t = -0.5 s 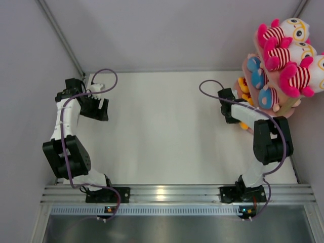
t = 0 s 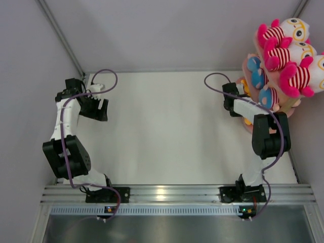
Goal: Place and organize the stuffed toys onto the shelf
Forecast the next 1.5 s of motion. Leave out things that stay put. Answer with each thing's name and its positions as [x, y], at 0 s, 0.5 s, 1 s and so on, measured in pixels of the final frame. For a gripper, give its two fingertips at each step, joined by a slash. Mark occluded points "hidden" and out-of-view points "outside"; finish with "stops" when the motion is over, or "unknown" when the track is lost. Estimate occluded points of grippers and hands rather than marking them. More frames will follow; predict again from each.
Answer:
robot's left gripper: [94, 116]/[107, 120] [93, 117]/[107, 120] [95, 120]/[111, 124] [92, 133]/[110, 137]
robot's right gripper: [243, 116]/[244, 116] [213, 111]/[231, 106] [203, 129]/[222, 124] [208, 133]/[226, 129]

